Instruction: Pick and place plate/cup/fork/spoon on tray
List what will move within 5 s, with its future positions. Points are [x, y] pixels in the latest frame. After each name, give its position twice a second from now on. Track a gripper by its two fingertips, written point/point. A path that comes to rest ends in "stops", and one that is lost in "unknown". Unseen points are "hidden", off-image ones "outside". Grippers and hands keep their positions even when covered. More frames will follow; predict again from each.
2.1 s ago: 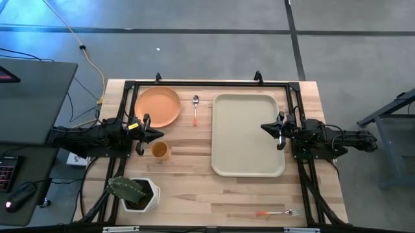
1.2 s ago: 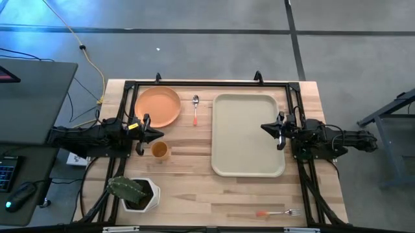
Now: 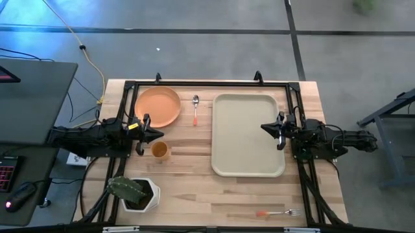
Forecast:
orange plate: [158, 107] [158, 107] [158, 107] [158, 107] [158, 107] [158, 107] [157, 107] [157, 107] [156, 107] [174, 98] [192, 89]
robot's left gripper: [164, 135]/[164, 135] [164, 135]/[164, 135] [164, 135]/[164, 135] [164, 132]/[164, 132] [157, 109]/[158, 111] [172, 103]/[179, 109] [172, 113]/[179, 118] [169, 118]/[176, 123] [173, 119]/[173, 120] [175, 112]/[175, 112] [194, 104]/[194, 104]

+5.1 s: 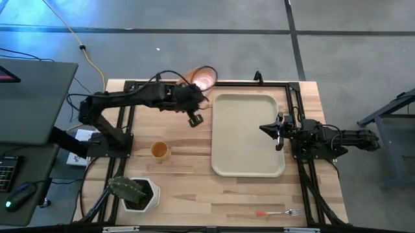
orange plate: [195, 87] [215, 105] [235, 123] [246, 133] [245, 131] stops
robot's left gripper: [200, 106]/[200, 106] [224, 139]/[224, 139] [231, 154]/[231, 154] [236, 152]/[236, 152] [238, 148]/[237, 148] [240, 148]/[239, 151] [240, 149]/[238, 156] [231, 136]/[229, 145] [224, 96]/[227, 105] [217, 91]/[220, 98] [196, 94]/[198, 100]
robot's right gripper: [260, 127]/[260, 127] [260, 127]/[260, 127] [260, 127]/[260, 127] [260, 127]/[260, 127] [260, 127]/[260, 127] [260, 127]/[260, 127] [260, 127]/[260, 127] [260, 127]/[260, 127] [262, 122]/[262, 122] [279, 108]/[279, 108] [274, 93]/[274, 92]

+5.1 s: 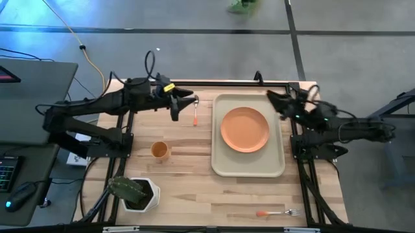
robot's left gripper: [194, 93]/[196, 99] [189, 104]/[189, 110] [190, 103]/[191, 107] [190, 100]/[195, 104] [190, 106]/[196, 109] [192, 110]/[198, 112] [193, 111]/[196, 112] [195, 105]/[195, 105] [194, 95]/[194, 95] [201, 102]/[203, 105] [201, 107]/[204, 114]
robot's right gripper: [265, 94]/[266, 92] [244, 108]/[246, 102] [242, 109]/[244, 102] [242, 106]/[245, 100] [243, 105]/[247, 99] [243, 105]/[247, 99] stops

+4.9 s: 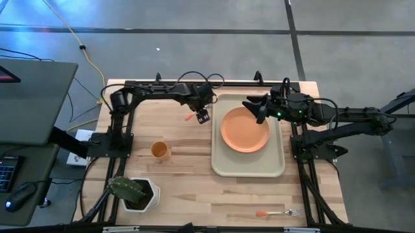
spoon with orange handle: [198, 109] [198, 109] [198, 109] [200, 110] [198, 101] [198, 97] [205, 115] [228, 129] [241, 153] [242, 159] [242, 162]
robot's left gripper: [201, 107]/[204, 114] [198, 103]/[201, 110] [197, 106]/[200, 112] [199, 111]/[199, 111] [199, 101]/[199, 101] [199, 93]/[199, 93] [207, 113]/[207, 113] [230, 130]/[230, 130] [241, 152]/[241, 152] [243, 162]/[243, 162] [244, 160]/[244, 160]
robot's right gripper: [243, 102]/[247, 98] [243, 102]/[246, 99] [239, 104]/[243, 100] [239, 103]/[242, 100] [239, 103]/[242, 100] [239, 102]/[243, 98] [249, 92]/[252, 86] [263, 84]/[266, 79] [266, 87]/[268, 82] [264, 88]/[267, 84] [264, 89]/[266, 85]

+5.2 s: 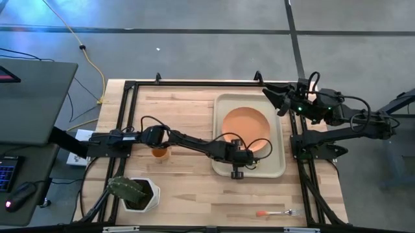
robot's left gripper: [244, 161]/[244, 161] [245, 158]/[245, 158] [246, 162]/[246, 162] [246, 165]/[246, 165] [246, 166]/[246, 166] [246, 164]/[246, 167] [248, 160]/[248, 167] [235, 141]/[235, 149] [226, 110]/[229, 118] [197, 100]/[199, 106] [186, 97]/[186, 104]
robot's right gripper: [264, 89]/[266, 86] [263, 90]/[266, 86] [263, 90]/[266, 86] [263, 90]/[266, 86] [263, 90]/[266, 86] [263, 90]/[266, 86] [263, 90]/[266, 86] [263, 92]/[265, 87] [264, 102]/[265, 95] [259, 104]/[260, 98] [251, 104]/[253, 98]

